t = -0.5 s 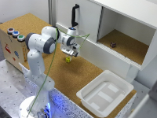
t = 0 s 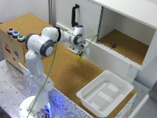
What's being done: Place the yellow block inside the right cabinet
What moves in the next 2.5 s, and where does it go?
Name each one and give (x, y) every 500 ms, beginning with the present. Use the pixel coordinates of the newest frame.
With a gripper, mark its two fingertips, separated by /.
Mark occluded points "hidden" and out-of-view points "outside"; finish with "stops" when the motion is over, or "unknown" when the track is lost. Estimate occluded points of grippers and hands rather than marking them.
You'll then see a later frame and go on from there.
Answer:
yellow block: (80, 58) (95, 60) (110, 57) (117, 52) (119, 49) (119, 47)
gripper: (83, 55)/(80, 54) (97, 57)/(95, 56) (112, 55)/(111, 53) (119, 48)/(118, 46) (125, 46)/(122, 44) (128, 45)/(122, 42)

